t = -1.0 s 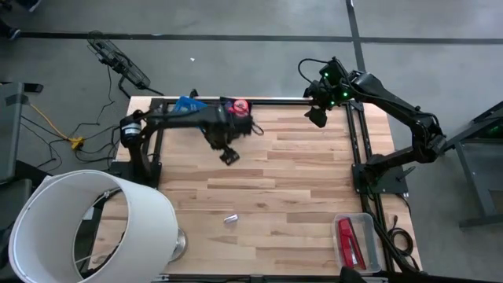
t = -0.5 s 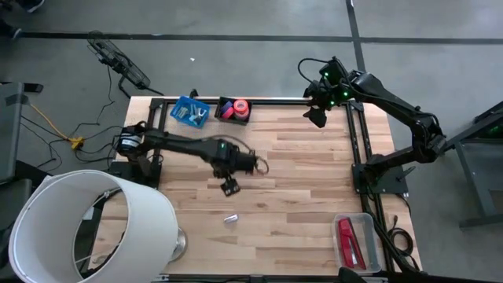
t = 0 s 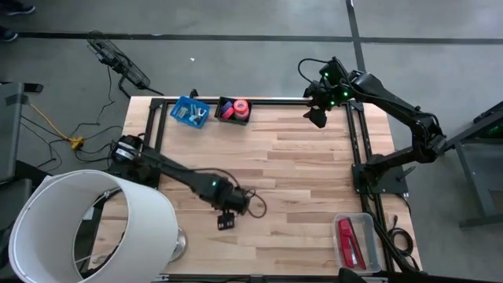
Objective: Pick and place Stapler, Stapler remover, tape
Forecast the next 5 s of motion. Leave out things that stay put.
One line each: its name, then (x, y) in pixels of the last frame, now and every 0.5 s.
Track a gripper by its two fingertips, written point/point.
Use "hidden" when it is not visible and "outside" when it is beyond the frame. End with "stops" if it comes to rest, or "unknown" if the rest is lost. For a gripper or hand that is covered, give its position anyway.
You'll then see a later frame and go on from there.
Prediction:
robot's left gripper: (229, 198)/(231, 214) (227, 210)/(228, 226) (233, 211)/(235, 226) (234, 213)/(236, 221) (236, 211)/(237, 215) (234, 182)/(236, 185) (224, 146)/(228, 149) (214, 120)/(218, 121) (197, 105)/(201, 105) (184, 103)/(188, 103) (181, 109)/(187, 108)
robot's right gripper: (304, 117)/(307, 107) (303, 117)/(306, 108) (303, 118)/(306, 108) (303, 117)/(306, 107) (303, 117)/(306, 107) (303, 117)/(306, 107) (303, 116)/(306, 107) (303, 116)/(306, 106) (300, 109)/(305, 99) (300, 105)/(305, 95) (299, 102)/(304, 93)

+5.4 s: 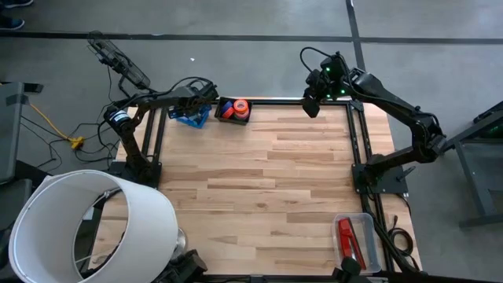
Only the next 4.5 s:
robot's left gripper: (182, 109)/(192, 107) (196, 99)/(207, 100) (224, 108)/(234, 112) (247, 138)/(256, 145) (238, 152)/(245, 159) (211, 155)/(214, 162) (199, 148)/(202, 155) (189, 136)/(193, 141) stops
robot's right gripper: (299, 102)/(304, 93) (299, 102)/(304, 93) (301, 106)/(306, 97) (308, 115)/(311, 104) (322, 128)/(326, 120) (327, 135)/(326, 127) (320, 141)/(320, 133) (319, 138)/(321, 130) (315, 143)/(316, 134) (312, 154)/(314, 146)

